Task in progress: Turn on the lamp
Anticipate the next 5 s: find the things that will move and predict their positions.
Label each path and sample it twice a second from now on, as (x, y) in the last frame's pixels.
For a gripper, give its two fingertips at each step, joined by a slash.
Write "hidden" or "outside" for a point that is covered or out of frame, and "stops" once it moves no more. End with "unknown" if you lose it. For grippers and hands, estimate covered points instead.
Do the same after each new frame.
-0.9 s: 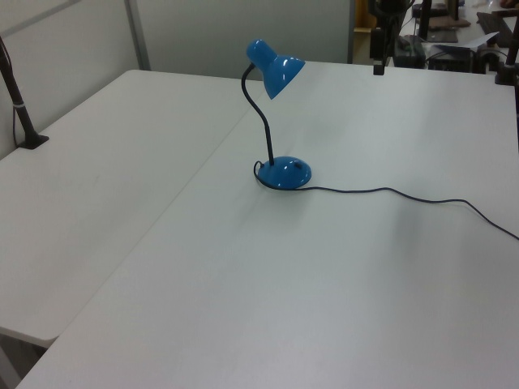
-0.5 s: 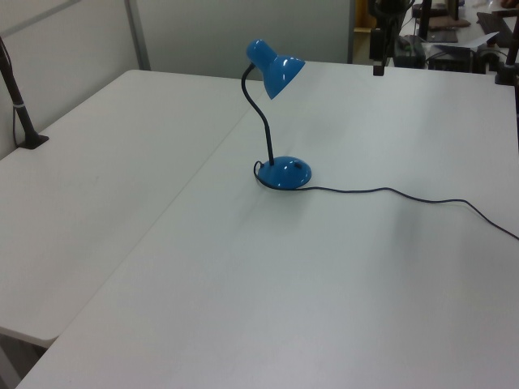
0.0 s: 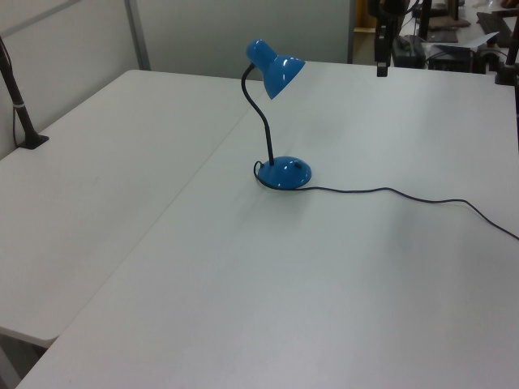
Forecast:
gripper: (385, 65)/(382, 76) (379, 75)/(379, 76) (354, 111)/(354, 111) (326, 143)/(326, 143) (307, 156)/(307, 156) (301, 160)/(301, 160) (295, 160)/(295, 160) stops

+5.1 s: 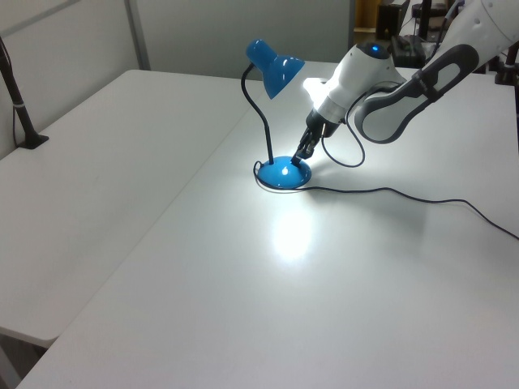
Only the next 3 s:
gripper: (294, 162)/(294, 162) (293, 162)/(293, 162) (315, 160)/(315, 160) (357, 140)/(357, 140) (380, 101)/(380, 102) (382, 80)/(380, 88) (383, 68)/(378, 86)

